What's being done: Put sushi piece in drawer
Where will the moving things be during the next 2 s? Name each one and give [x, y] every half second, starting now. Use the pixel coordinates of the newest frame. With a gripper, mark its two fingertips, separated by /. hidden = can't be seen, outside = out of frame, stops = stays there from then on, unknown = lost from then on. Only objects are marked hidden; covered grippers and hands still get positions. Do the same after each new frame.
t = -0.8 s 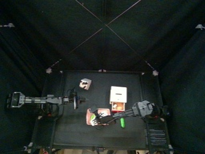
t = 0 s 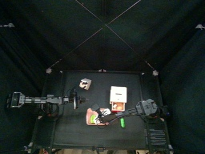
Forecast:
robot's right gripper: [98, 116]/[103, 112] [105, 112]/[110, 108] [112, 105]/[118, 102] [116, 103]/[120, 100] [116, 105]/[119, 101]

